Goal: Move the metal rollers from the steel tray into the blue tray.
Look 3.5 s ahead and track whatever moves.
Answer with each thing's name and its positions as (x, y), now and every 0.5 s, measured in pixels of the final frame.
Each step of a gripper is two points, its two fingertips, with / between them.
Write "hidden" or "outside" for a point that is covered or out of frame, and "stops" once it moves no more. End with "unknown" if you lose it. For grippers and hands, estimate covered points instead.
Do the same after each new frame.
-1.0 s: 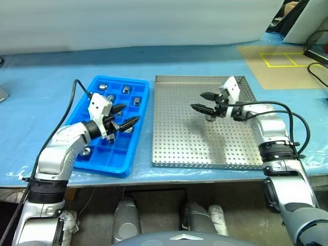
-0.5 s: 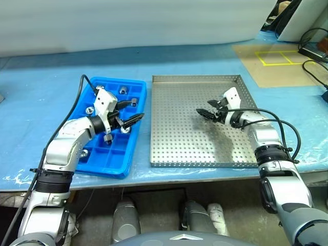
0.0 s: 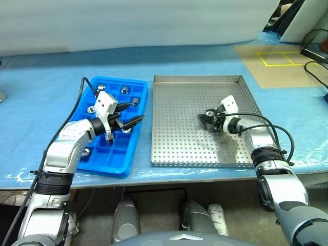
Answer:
metal roller: (210, 114) (180, 112) (141, 109) (132, 133) (121, 140) (124, 157) (122, 158) (117, 161)
left gripper: (132, 104)/(145, 116) (108, 103)/(122, 115) (77, 103)/(93, 115) (91, 136)/(104, 151) (94, 127)/(108, 140) (104, 121)/(117, 134) (126, 107)/(140, 118) (143, 100)/(157, 110)
right gripper: (206, 111)/(198, 115) (173, 108)/(167, 115) (131, 104)/(129, 115) (124, 132)/(121, 140) (111, 141)/(108, 148) (126, 128)/(119, 140) (182, 94)/(173, 101) (212, 89)/(196, 92)

